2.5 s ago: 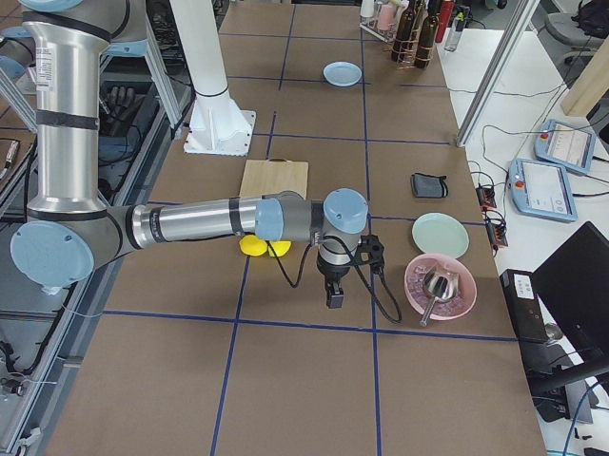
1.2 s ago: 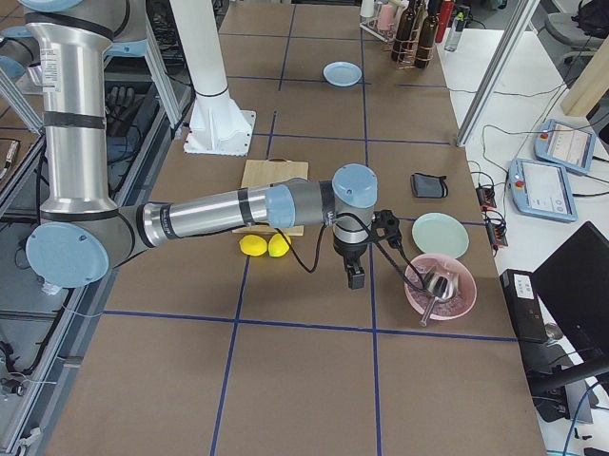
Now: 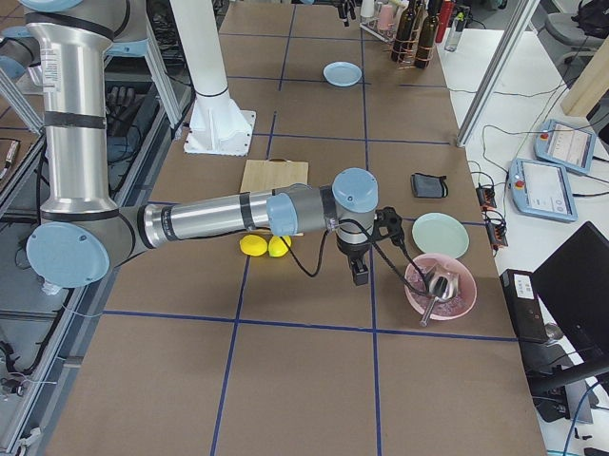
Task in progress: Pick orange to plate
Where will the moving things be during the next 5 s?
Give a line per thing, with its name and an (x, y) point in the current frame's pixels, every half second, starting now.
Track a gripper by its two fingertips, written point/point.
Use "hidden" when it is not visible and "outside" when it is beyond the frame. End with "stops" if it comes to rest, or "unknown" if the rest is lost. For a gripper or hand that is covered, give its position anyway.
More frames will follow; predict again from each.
light blue plate: (343, 73) (343, 73) (343, 73) (342, 76) (342, 79) (344, 85) (344, 105) (343, 129) (342, 133) stops
robot's left gripper: (352, 30)/(347, 37) (343, 51)/(342, 58) (338, 62)/(338, 68) (339, 68)/(339, 71) (339, 69)/(339, 69) (345, 73)/(345, 73) (347, 96)/(347, 97) (340, 120)/(340, 120) (342, 100)/(342, 107) (359, 38)/(351, 48) outside/(350, 4)

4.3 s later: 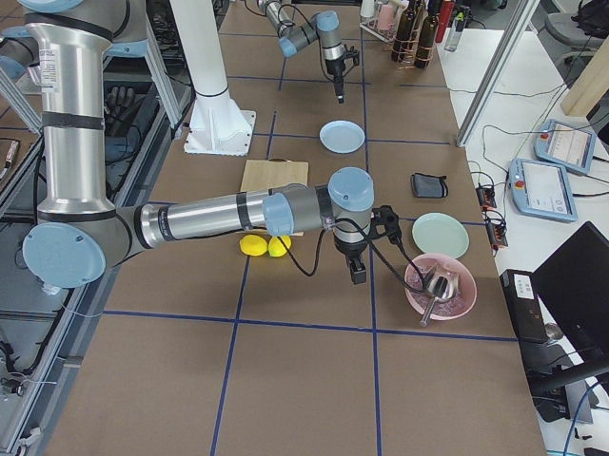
orange fruit: hidden hidden hidden hidden hidden (344, 213) (344, 213) (344, 213) (344, 212) (344, 206) (349, 169)
robot's left gripper: (352, 62)/(346, 72) (364, 4)/(355, 14) outside outside stops
robot's right gripper: (349, 244)/(360, 274) (352, 240)/(365, 269) (350, 242)/(362, 271) (351, 231)/(363, 259) (353, 202)/(362, 225) (346, 193)/(353, 214) (341, 198)/(347, 218) (337, 202)/(344, 220) (341, 205)/(347, 222) (344, 203)/(349, 217) (350, 168)/(354, 182)

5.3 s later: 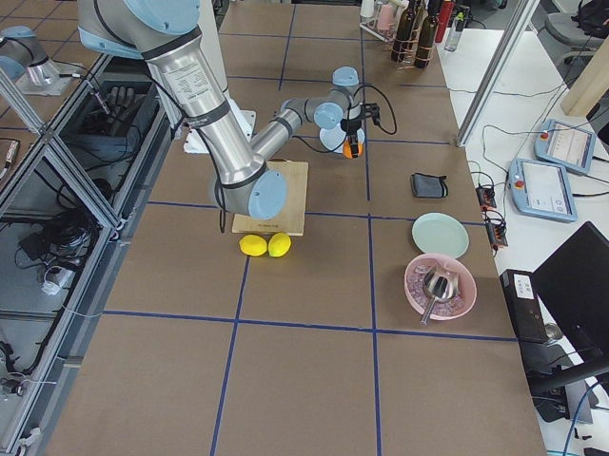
orange fruit: (352, 149) (349, 142) (345, 135) (344, 134) hidden hidden hidden (344, 134) stops
robot's right gripper: (353, 145)/(356, 157) (353, 129)/(353, 140) (346, 131)/(346, 142) (351, 125)/(352, 139) (378, 134)/(384, 151) (401, 184)/(416, 205) (395, 243)/(412, 269) (365, 292)/(373, 325) (342, 311)/(347, 345) (334, 315)/(338, 349) (323, 320)/(326, 355)

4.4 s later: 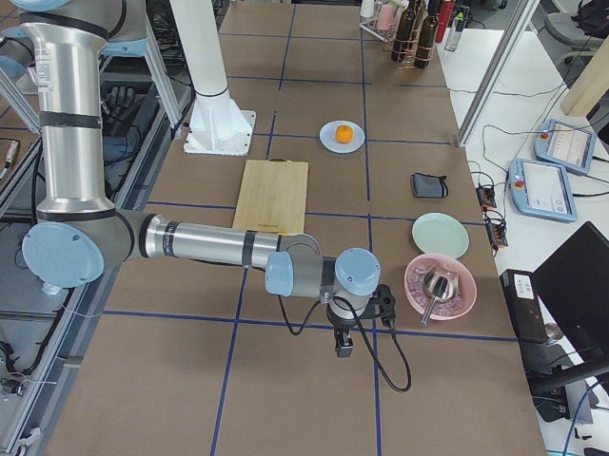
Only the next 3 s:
robot's right gripper: (335, 314)/(339, 349) (324, 320)/(327, 355) stops

